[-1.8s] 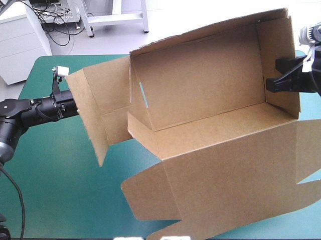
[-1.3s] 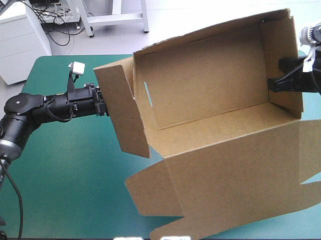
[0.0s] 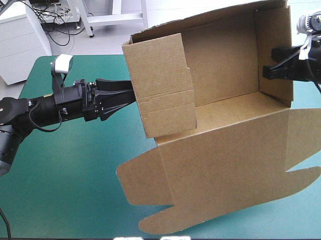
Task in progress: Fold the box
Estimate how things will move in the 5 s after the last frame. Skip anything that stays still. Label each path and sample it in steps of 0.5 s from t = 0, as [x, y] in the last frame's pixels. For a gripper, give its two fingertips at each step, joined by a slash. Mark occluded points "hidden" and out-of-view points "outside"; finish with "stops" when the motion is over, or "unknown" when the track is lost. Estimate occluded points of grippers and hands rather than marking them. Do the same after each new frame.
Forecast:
brown cardboard box: [215, 117] [214, 114] [214, 110] [215, 105] [216, 102] [205, 104] [188, 108] [176, 112] [181, 120] [179, 140] [176, 160]
left gripper: [141, 96]/[140, 87] [139, 97]/[141, 87] [138, 90]/[137, 80] [153, 83]/[148, 75] [165, 76]/[157, 70] [160, 74]/[151, 70] [147, 77]/[138, 74] [138, 80]/[128, 77] [143, 84]/[129, 81] [146, 96]/[131, 94] [147, 108]/[133, 106]
right gripper: [264, 72]/[274, 60] [264, 69]/[273, 58] [264, 66]/[274, 55] [263, 62]/[272, 52] [259, 59]/[271, 51] [243, 58]/[256, 52] [220, 59]/[233, 55] [202, 62]/[215, 59] [206, 70]/[219, 67] [204, 85]/[216, 82] [200, 97]/[211, 96]

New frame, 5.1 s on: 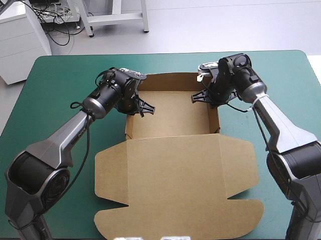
brown cardboard box: [176, 162] [176, 164] [176, 164] [176, 163] [176, 163] [176, 163] [176, 163] [198, 153] [234, 136] [259, 130] [267, 132]
left gripper: [147, 109]/[133, 107] [141, 110]/[130, 110] [140, 116]/[125, 114] [139, 119]/[119, 116] [111, 123]/[97, 110] [94, 170]/[85, 151] [83, 229]/[77, 205] [83, 232]/[77, 207] stops
right gripper: [200, 99]/[211, 98] [200, 103]/[209, 102] [198, 109]/[214, 106] [196, 111]/[219, 107] [200, 104]/[225, 99] [201, 106]/[223, 102] [202, 112]/[218, 109] [215, 95]/[225, 93] [259, 78]/[269, 78] [293, 76]/[302, 77] [304, 79]/[310, 82]

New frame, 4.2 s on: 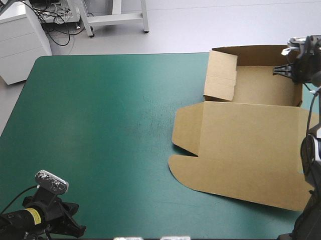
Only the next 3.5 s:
brown cardboard box: [254, 130] [263, 131] [271, 133] [280, 134] stops
right gripper: [287, 74]/[297, 75] [298, 77]/[305, 79] [308, 80]/[313, 84] [319, 83]/[320, 88] [318, 70]/[320, 76] [295, 64]/[307, 68] [241, 116]/[259, 110] [236, 173]/[249, 162]

